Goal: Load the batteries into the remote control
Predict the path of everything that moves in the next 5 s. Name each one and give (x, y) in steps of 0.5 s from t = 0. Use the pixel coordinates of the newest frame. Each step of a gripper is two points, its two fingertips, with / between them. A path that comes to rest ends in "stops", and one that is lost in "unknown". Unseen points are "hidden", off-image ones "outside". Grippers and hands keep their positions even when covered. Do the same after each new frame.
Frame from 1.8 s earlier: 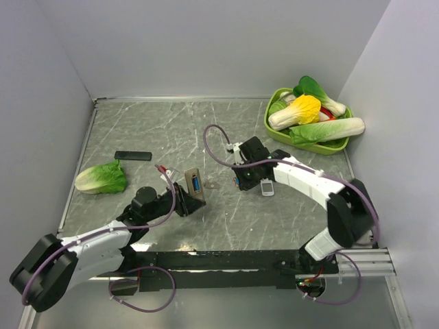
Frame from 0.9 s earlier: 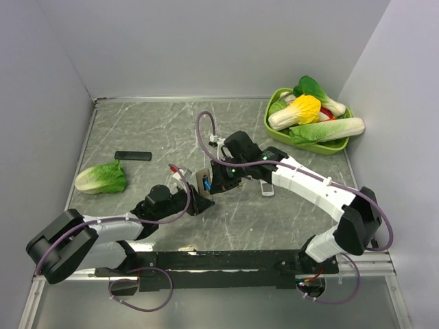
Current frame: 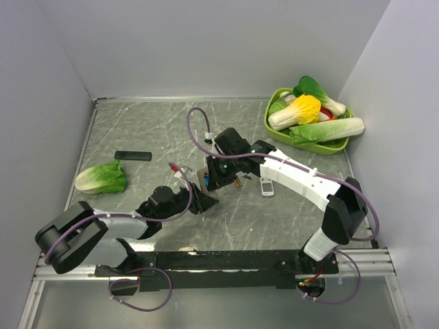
robot's right gripper: (209, 189)/(210, 188) (209, 189)/(211, 188) (204, 188)/(211, 185) (203, 186)/(213, 181) (211, 185)/(219, 174) (213, 197)/(213, 182) (209, 193)/(208, 184) (208, 194)/(207, 187) (207, 192)/(206, 187) (206, 190)/(206, 183) (206, 188)/(206, 183)

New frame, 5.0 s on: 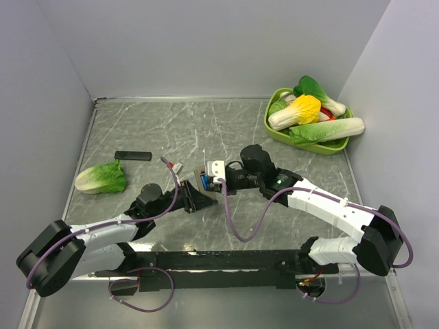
beige remote control: (205, 184) (205, 183) (209, 189) (199, 183) (177, 182) (170, 185) stops
blue battery: (205, 181) (205, 179) (209, 185) (200, 180) (177, 178) (169, 182) stops
beige battery cover: hidden hidden hidden (212, 185) (212, 185) (212, 185) (212, 185) (212, 185) (214, 185) (223, 189) (227, 190)
robot's left gripper: (216, 202)/(217, 202) (216, 200)/(218, 200) (218, 207)/(220, 207) (209, 199)/(212, 200) (185, 192)/(189, 192) (179, 198)/(183, 198) stops
robot's right gripper: (206, 188)/(205, 182) (206, 185)/(206, 184) (202, 178)/(202, 178) (209, 175)/(216, 159) (218, 181)/(228, 169) (200, 184)/(207, 177) (202, 186)/(208, 182) (202, 186)/(206, 183) (204, 184)/(208, 181) (214, 192)/(221, 186) (216, 188)/(223, 186)

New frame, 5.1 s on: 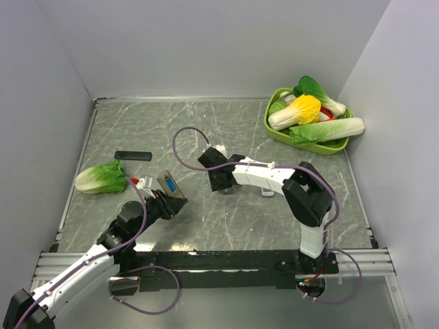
beige remote control: (172, 186) (172, 186) (173, 187) (181, 187) (192, 188) (199, 185) (193, 180) (184, 180) (181, 181) (181, 181) (185, 189)
blue battery: (171, 184) (172, 184) (173, 184) (181, 185) (192, 185) (199, 182) (193, 177) (184, 178) (181, 178) (181, 179) (186, 186)
beige battery cover: (227, 190) (226, 190) hidden hidden hidden hidden (215, 178) (213, 190) (213, 195) stops
robot's left gripper: (183, 199)/(186, 199) (183, 199)/(186, 199) (184, 199)/(187, 199) (191, 201)/(194, 202) (202, 202)/(204, 204) (209, 201)/(210, 203) (202, 193)/(205, 195) (192, 193)/(195, 194) (192, 195)/(195, 196) (191, 195)/(194, 195) (191, 203)/(195, 203)
robot's right gripper: (217, 188)/(222, 186) (218, 188)/(221, 188) (218, 186)/(218, 186) (218, 180)/(218, 180) (217, 172)/(217, 172) (207, 187)/(207, 187) (215, 181)/(215, 181) (211, 188)/(211, 188) (211, 190)/(211, 191) (218, 190)/(221, 193) (216, 191)/(226, 186)

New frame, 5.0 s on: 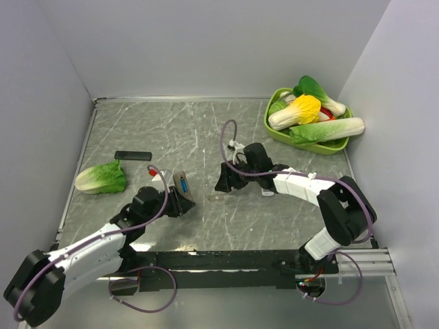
beige remote control: (184, 188) (196, 197) (198, 204) stops
blue battery: (185, 186) (197, 192) (201, 197) hidden (195, 199) stops
robot's left gripper: (190, 203)/(194, 203) (199, 212)/(202, 212) (201, 218)/(207, 217) (190, 218)/(205, 214) (172, 203)/(190, 199) (165, 197)/(182, 194) (166, 196)/(184, 194) (166, 198)/(184, 196) (168, 197)/(185, 196) (171, 196)/(188, 195) (172, 195)/(189, 196)
robot's right gripper: (215, 188)/(225, 184) (224, 195)/(236, 189) (221, 195)/(232, 189) (216, 200)/(228, 194) (205, 195)/(211, 192) (208, 199)/(211, 197) (206, 197)/(211, 195) (205, 196)/(208, 195) (207, 196)/(207, 196) (210, 199)/(210, 199) (214, 202)/(214, 202)

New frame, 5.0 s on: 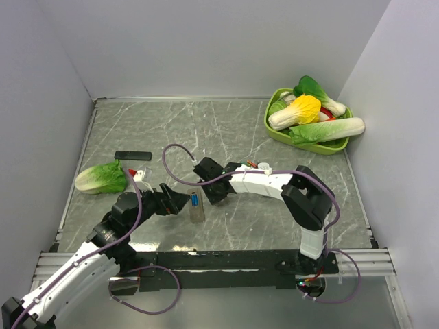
beige battery cover: (222, 202) (223, 203) (226, 204) (229, 204) (229, 204) (228, 204) (226, 204) hidden (215, 194) (213, 197) (212, 198)
robot's left gripper: (172, 195)/(189, 196) (172, 195)/(189, 195) (172, 195)/(189, 195) (172, 195)/(189, 195) (172, 195)/(189, 196) (173, 195)/(189, 196) (175, 195)/(191, 196) (183, 191)/(198, 198) (201, 180)/(216, 200) (206, 181)/(217, 204) (210, 185)/(217, 202)
robot's right gripper: (214, 201)/(214, 201) (215, 204)/(216, 203) (216, 205)/(218, 204) (218, 206)/(223, 203) (220, 206)/(224, 203) (222, 206)/(223, 205) (222, 208)/(222, 208) (215, 189)/(215, 189) (214, 190)/(214, 190) (212, 193)/(212, 193) (212, 195)/(212, 195)

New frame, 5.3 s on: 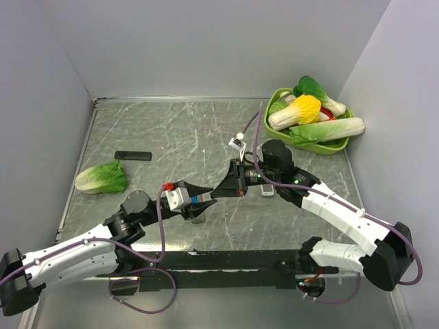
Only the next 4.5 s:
beige battery cover: (212, 197) (211, 195) (205, 188) (199, 195) (195, 200) (195, 200) (196, 201) stops
robot's left gripper: (213, 189)/(217, 199) (212, 189)/(215, 195) (197, 178)/(203, 178) (189, 186)/(194, 185) (192, 194)/(198, 193) (191, 194)/(197, 193) (191, 195)/(196, 194) (191, 195)/(196, 194) stops
robot's right gripper: (211, 194)/(211, 194) (211, 193)/(215, 190) (233, 177)/(250, 169) (238, 185)/(257, 179) (235, 188)/(254, 182) stops

